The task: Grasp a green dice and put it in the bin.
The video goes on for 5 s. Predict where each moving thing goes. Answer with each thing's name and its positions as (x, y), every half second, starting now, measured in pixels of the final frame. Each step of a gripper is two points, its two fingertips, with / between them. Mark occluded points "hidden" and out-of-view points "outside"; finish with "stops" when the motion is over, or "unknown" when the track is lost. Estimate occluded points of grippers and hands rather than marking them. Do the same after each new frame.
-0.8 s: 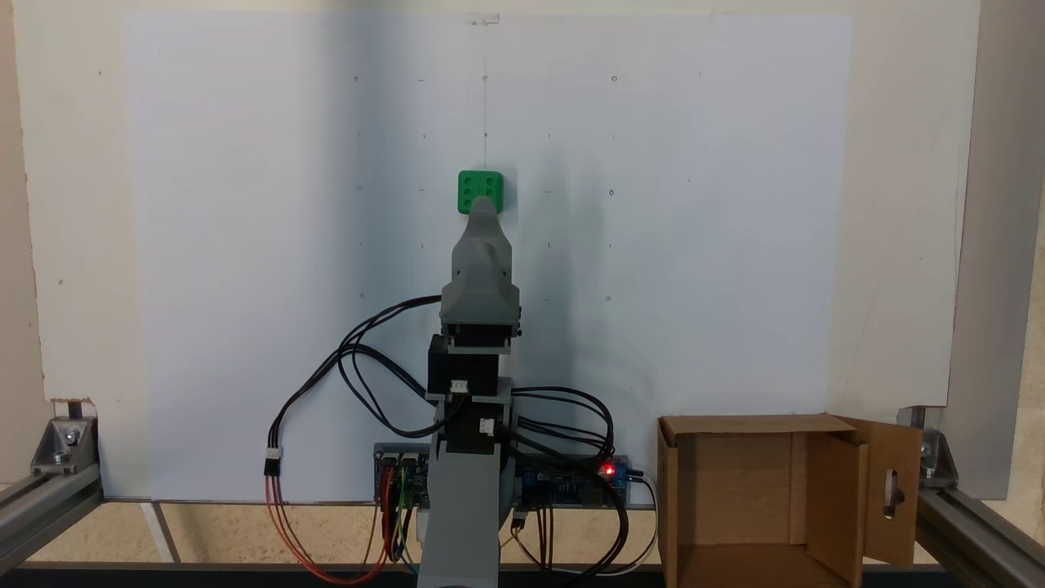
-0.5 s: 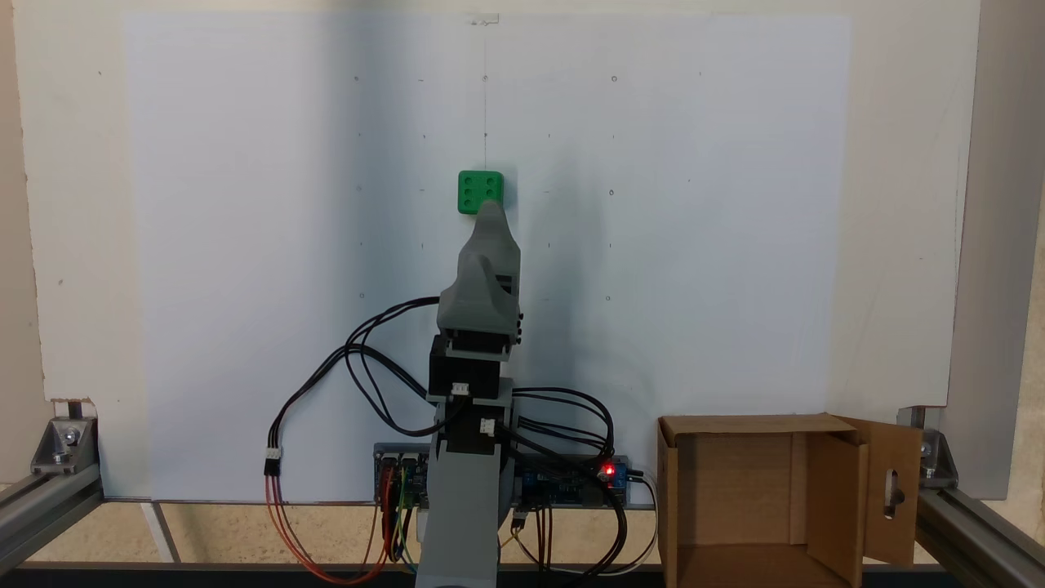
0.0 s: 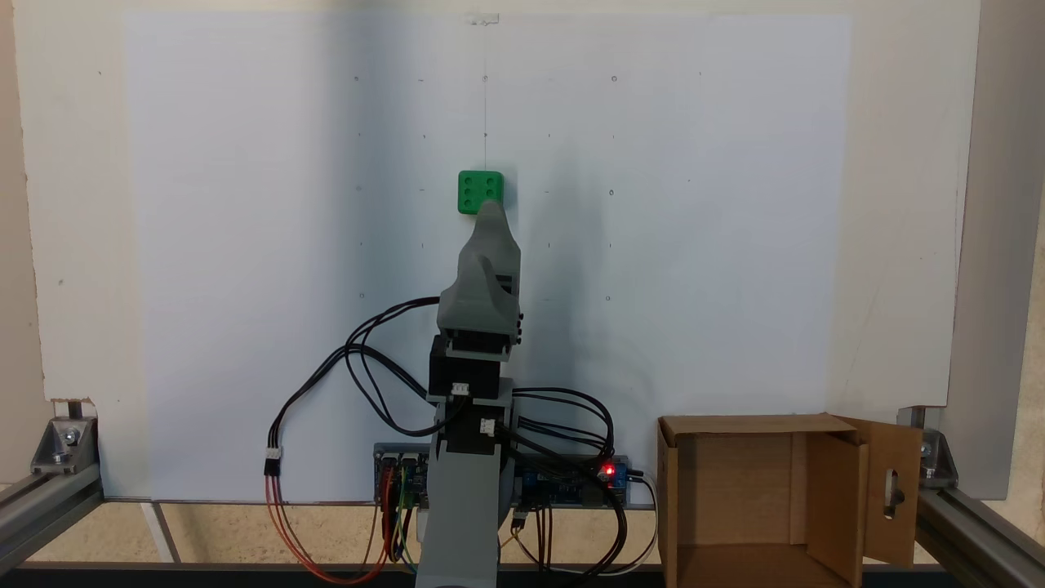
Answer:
gripper: (465, 332)/(482, 270) (464, 331)/(481, 270) (463, 338)/(480, 274) (466, 266)/(483, 222) (464, 155)/(479, 151) (481, 122)/(480, 180) (494, 114)/(487, 186) (498, 103)/(490, 175) (474, 103)/(472, 172) (475, 108)/(473, 176) (477, 101)/(475, 167)

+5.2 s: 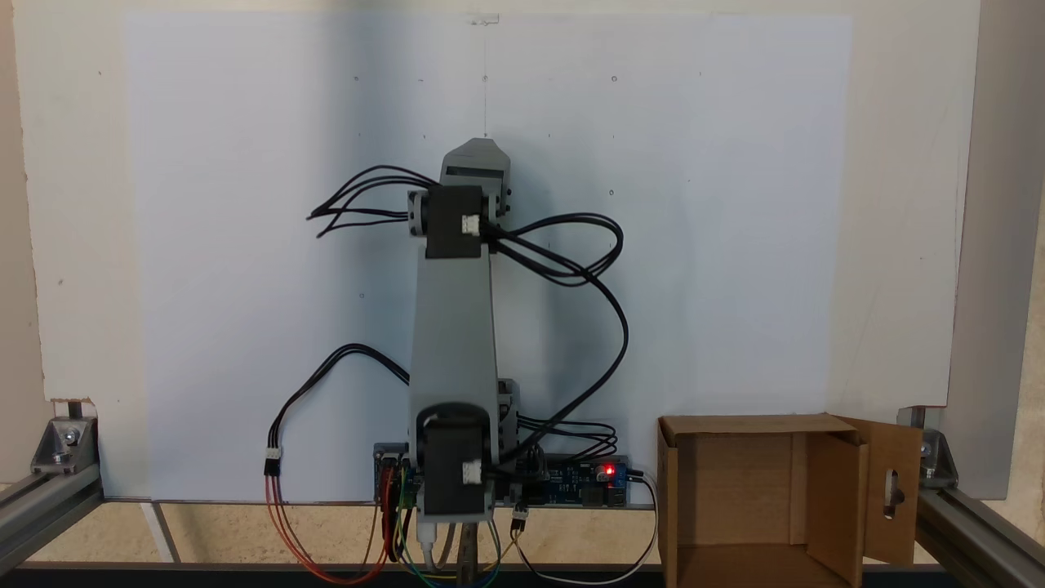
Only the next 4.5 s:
green dice: hidden hidden hidden hidden (665, 302) (734, 448) (768, 483) stops
gripper: (479, 102)/(477, 166) (479, 106)/(477, 159) (479, 130)/(478, 161) (483, 171)/(481, 198) (795, 298)/(768, 310) (846, 496)/(811, 497) (842, 498)/(787, 501) (932, 393)/(855, 390) (565, 118)/(558, 157) (494, 152)/(505, 153)

